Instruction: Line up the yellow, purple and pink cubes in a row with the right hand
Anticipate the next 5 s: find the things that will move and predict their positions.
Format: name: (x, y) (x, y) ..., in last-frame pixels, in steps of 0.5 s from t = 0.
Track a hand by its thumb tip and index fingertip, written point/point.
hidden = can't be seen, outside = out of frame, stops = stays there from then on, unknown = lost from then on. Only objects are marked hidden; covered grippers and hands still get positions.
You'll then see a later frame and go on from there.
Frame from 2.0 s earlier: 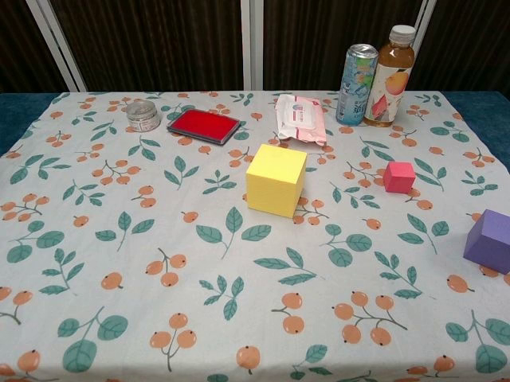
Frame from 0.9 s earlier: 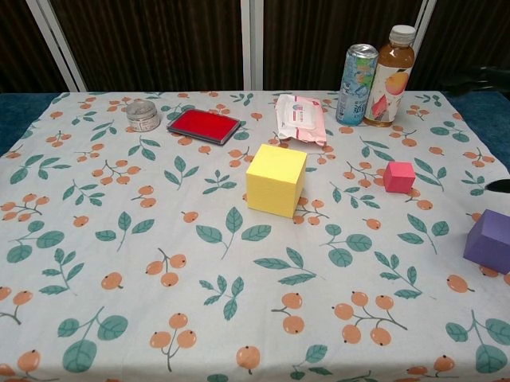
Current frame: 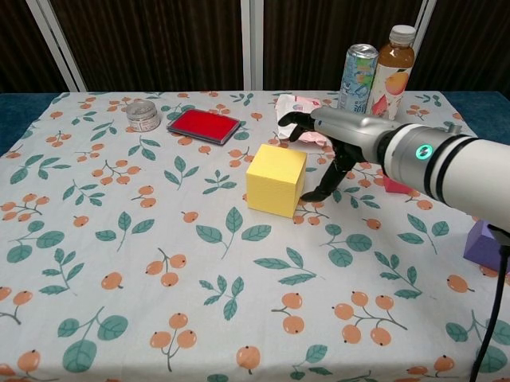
yellow cube: (276, 180) (274, 176) (248, 170) (238, 175) stops
purple cube: (492, 242) (492, 242) (492, 242) (492, 242) (492, 242) (492, 242) (492, 242) (492, 242) (461, 204) (368, 172) (330, 176)
right robot hand: (301, 198)/(290, 140) (280, 186)/(276, 145) (255, 178)/(247, 140) (255, 185)/(238, 138) (331, 186)/(294, 115) (471, 194)/(431, 132) (500, 240)/(459, 178) (508, 258)/(469, 212) (481, 216)/(444, 182) (381, 184)/(360, 152) (342, 187)/(323, 155)

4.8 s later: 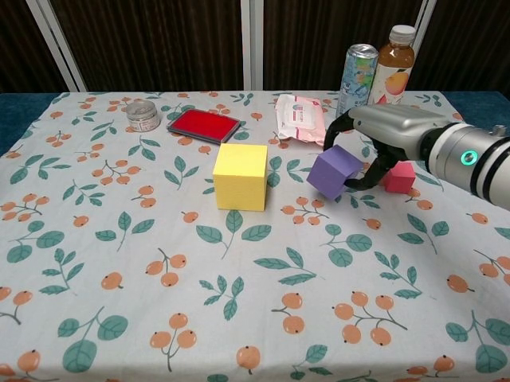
purple cube: (335, 172) (325, 181) (323, 184) (323, 185) (323, 186) (315, 180) (301, 179) (290, 181) (286, 181) stops
right robot hand: (345, 183)/(327, 152) (338, 191)/(318, 159) (339, 199)/(324, 158) (347, 198)/(335, 165) (343, 195)/(330, 166) (329, 188)/(316, 159) (314, 186)/(304, 157) (302, 188)/(294, 159) (297, 189)/(290, 160) (296, 190)/(287, 157) (341, 173)/(327, 137)

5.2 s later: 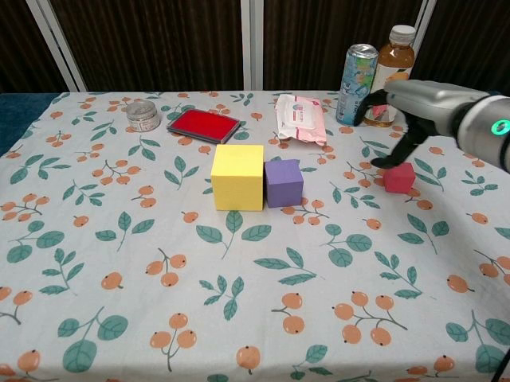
pink cube: (399, 177) (399, 177) (399, 177) (388, 175) (345, 174) (326, 178) (315, 182) (313, 183) (313, 183) (313, 183) (309, 183)
right robot hand: (371, 162)/(355, 124) (405, 180)/(393, 150) (411, 185)/(401, 160) (394, 182)/(386, 161) (354, 180)/(342, 158) (333, 184)/(322, 162) (322, 187)/(311, 166) (320, 187)/(307, 164) (350, 183)/(334, 163) (348, 196)/(331, 175) (338, 205)/(322, 179)

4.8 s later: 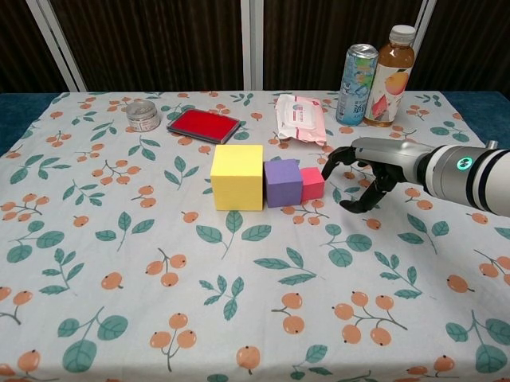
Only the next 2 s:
right robot hand: (340, 203)/(324, 178) (335, 207)/(319, 181) (360, 182)/(341, 152) (402, 140)/(379, 106) outside

